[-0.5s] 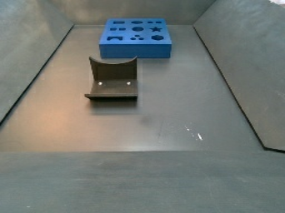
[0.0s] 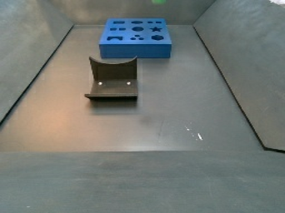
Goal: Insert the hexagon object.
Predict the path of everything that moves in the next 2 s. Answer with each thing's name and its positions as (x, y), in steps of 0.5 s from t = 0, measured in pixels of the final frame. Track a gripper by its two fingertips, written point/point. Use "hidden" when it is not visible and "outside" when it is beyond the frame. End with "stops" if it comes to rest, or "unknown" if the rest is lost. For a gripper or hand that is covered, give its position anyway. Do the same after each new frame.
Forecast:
green hexagonal peg: (159, 1) (162, 8) (160, 12) (159, 17) (157, 22)
robot gripper: outside (155, 2)/(171, 2) (153, 7)/(169, 8) (152, 12)/(167, 14) (150, 17)/(165, 20)

